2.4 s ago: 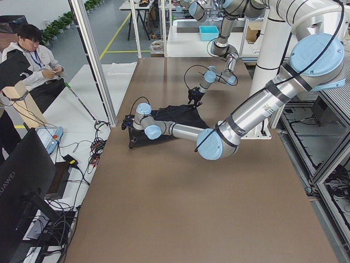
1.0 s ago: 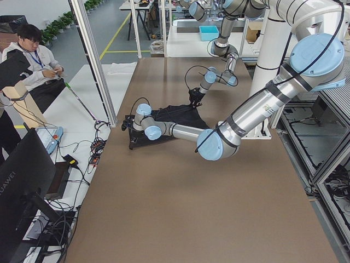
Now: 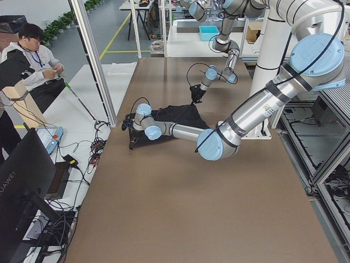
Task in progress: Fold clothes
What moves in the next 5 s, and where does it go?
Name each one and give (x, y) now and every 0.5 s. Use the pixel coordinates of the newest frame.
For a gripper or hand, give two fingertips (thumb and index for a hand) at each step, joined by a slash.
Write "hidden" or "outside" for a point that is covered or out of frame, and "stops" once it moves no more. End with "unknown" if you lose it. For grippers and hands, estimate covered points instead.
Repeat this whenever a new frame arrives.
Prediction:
black garment: (168, 124) (171, 123) (175, 122) stops
left gripper: (130, 148)/(132, 149) (131, 148)/(133, 149) (131, 147)/(133, 149) (132, 147)/(134, 148) (144, 142)/(147, 143) (164, 136)/(167, 137) (193, 136)/(195, 137) (203, 136)/(205, 138) (209, 136)/(210, 138) (214, 135)/(215, 138) (215, 135)/(215, 136)
right gripper: (191, 104)/(193, 104) (200, 105)/(201, 105) (208, 106)/(210, 107) (208, 106)/(210, 107) (202, 103)/(204, 104) (195, 100)/(197, 101) stops
human hand on the left: (55, 70)/(57, 72) (55, 72)/(57, 74) (55, 74)/(58, 75) (58, 81)/(61, 83) (59, 88)/(62, 90) (59, 93)/(61, 95) (60, 93)/(61, 95) (58, 86)/(59, 88) (55, 78)/(57, 79) (52, 69)/(54, 71) (47, 65)/(50, 66)
human hand on the right: (56, 68)/(55, 71) (56, 68)/(55, 71) (55, 68)/(55, 72) (55, 69)/(56, 74) (56, 78)/(56, 82) (57, 89)/(55, 92) (58, 90)/(56, 93) (59, 87)/(57, 90) (60, 83)/(57, 86) (60, 79)/(58, 83) (59, 76)/(57, 79)

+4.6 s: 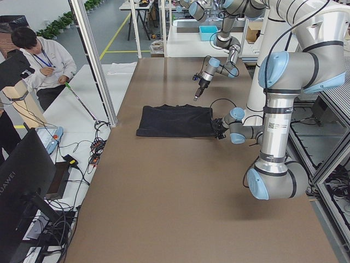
left gripper: (215, 135)/(215, 138) (214, 135)/(215, 136) (214, 134)/(215, 136) (214, 134)/(215, 135) (214, 134)/(215, 135) (214, 133)/(214, 134) (213, 131)/(214, 132) (208, 125)/(209, 126) (199, 116)/(200, 117) (189, 108)/(190, 109) (168, 109)/(169, 110)
right gripper: (194, 100)/(196, 101) (194, 100)/(196, 101) (194, 102)/(196, 103) (195, 105)/(197, 106) (198, 107)/(201, 108) (200, 106)/(202, 107) (201, 104)/(203, 105) (200, 102)/(202, 102) (197, 98)/(199, 99) (193, 95)/(195, 96) (184, 94)/(186, 94)
human hand on the left: (52, 68)/(54, 70) (47, 64)/(49, 65) (44, 61)/(46, 63) (42, 60)/(45, 61) (43, 61)/(46, 62) (42, 60)/(44, 62) (39, 59)/(42, 61) stops
human hand on the right: (60, 78)/(59, 82) (58, 76)/(57, 79) (56, 70)/(54, 74) (53, 66)/(52, 69) (50, 65)/(48, 67) (49, 65)/(47, 67) (50, 67)/(48, 69) stops

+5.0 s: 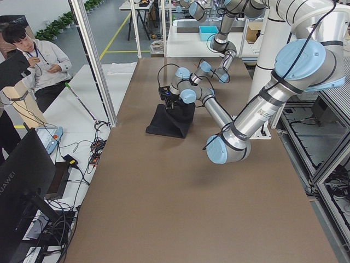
left gripper: (166, 109)/(168, 110) (160, 113)/(162, 113) (155, 116)/(156, 117) (156, 116)/(157, 117) (156, 116)/(157, 117) (156, 117)/(157, 117) (156, 117)/(157, 118) (156, 119)/(158, 120) (157, 123)/(159, 124) (158, 127)/(160, 128) (155, 147)/(158, 148)
right gripper: (184, 94)/(185, 94) (177, 96)/(179, 96) (172, 98)/(174, 98) (176, 99)/(178, 99) (175, 100)/(177, 100) (171, 100)/(173, 101) (168, 101)/(169, 102) (165, 100)/(167, 101) (163, 98)/(165, 99) (162, 96)/(164, 97) (162, 87)/(165, 88)

